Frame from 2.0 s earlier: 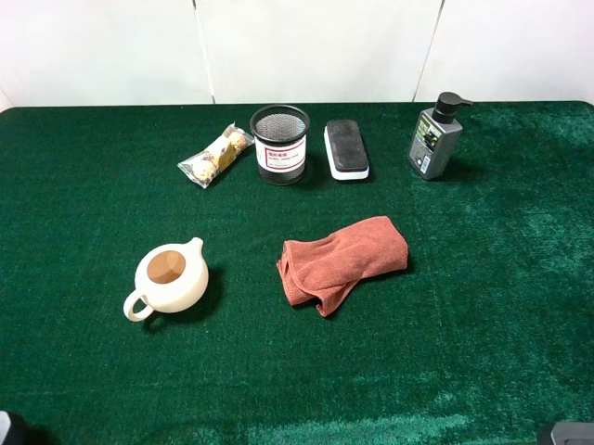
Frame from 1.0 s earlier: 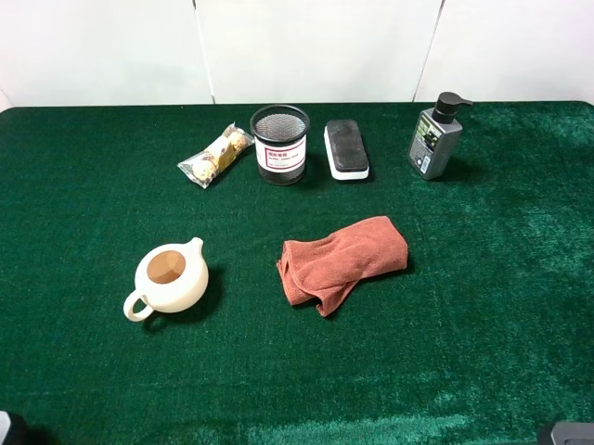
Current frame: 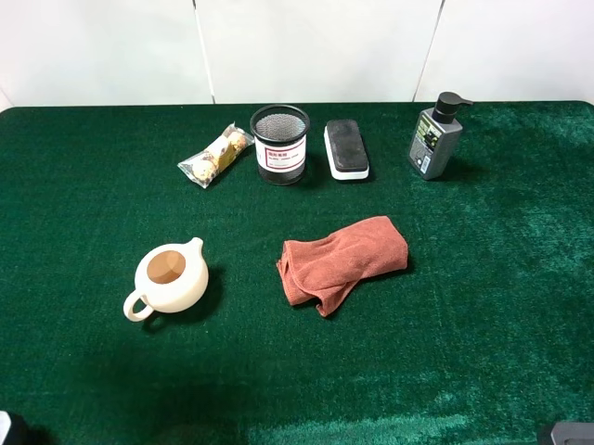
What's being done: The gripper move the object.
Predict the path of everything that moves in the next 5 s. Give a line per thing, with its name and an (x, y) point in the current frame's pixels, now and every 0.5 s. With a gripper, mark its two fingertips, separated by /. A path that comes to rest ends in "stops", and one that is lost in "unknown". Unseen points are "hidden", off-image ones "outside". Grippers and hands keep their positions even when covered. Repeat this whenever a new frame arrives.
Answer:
black mesh pen holder with white label: (280, 145) (280, 145) (280, 145) (280, 145) (280, 145) (280, 145) (280, 145) (280, 145) (280, 145) (283, 141) (291, 126)
black robot gripper: outside (77, 137)/(84, 140) (161, 114)/(166, 117) (221, 131)/(227, 133) (282, 147)/(288, 149) (290, 150)/(303, 160) (283, 149)/(304, 168) (283, 152)/(302, 171) (289, 160)/(297, 168) (293, 157)/(299, 163) (302, 142)/(307, 147)

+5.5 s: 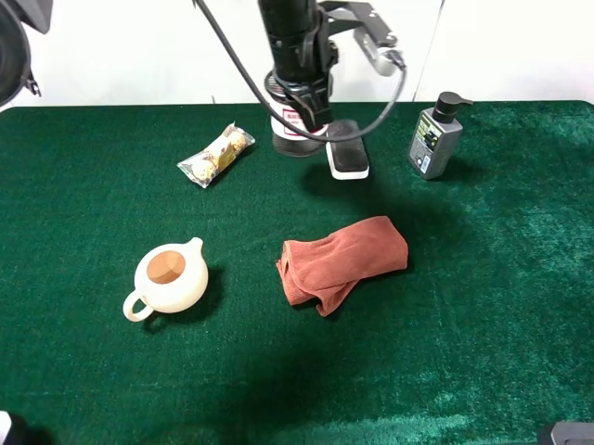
black mesh pen holder with white label: (299, 111) (337, 133) (375, 155) (413, 177) (428, 192) (429, 226) (450, 238) (464, 239) (469, 242) (471, 249) (471, 249)
black robot gripper: (311, 126)/(316, 131) (353, 153)/(358, 158) (395, 179)/(400, 185) (436, 206)/(442, 212) (454, 222)/(459, 229) (449, 254)/(455, 261) (467, 264)/(472, 272) (478, 265)/(483, 272) (480, 264)/(487, 275) (471, 252)/(498, 289) (469, 240)/(510, 298)

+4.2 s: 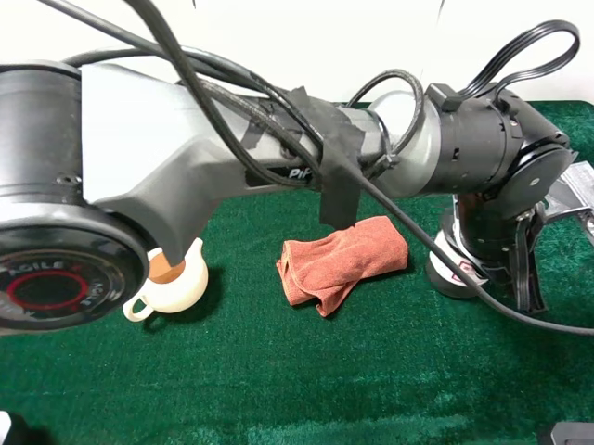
black robot gripper: (476, 260)/(491, 281) (467, 246)/(504, 297) (473, 236)/(515, 297) (479, 211)/(522, 280) (439, 172)/(486, 243) (398, 127)/(452, 197) (355, 80)/(420, 139) (303, 79)/(349, 115) (269, 108)/(277, 111) outside outside

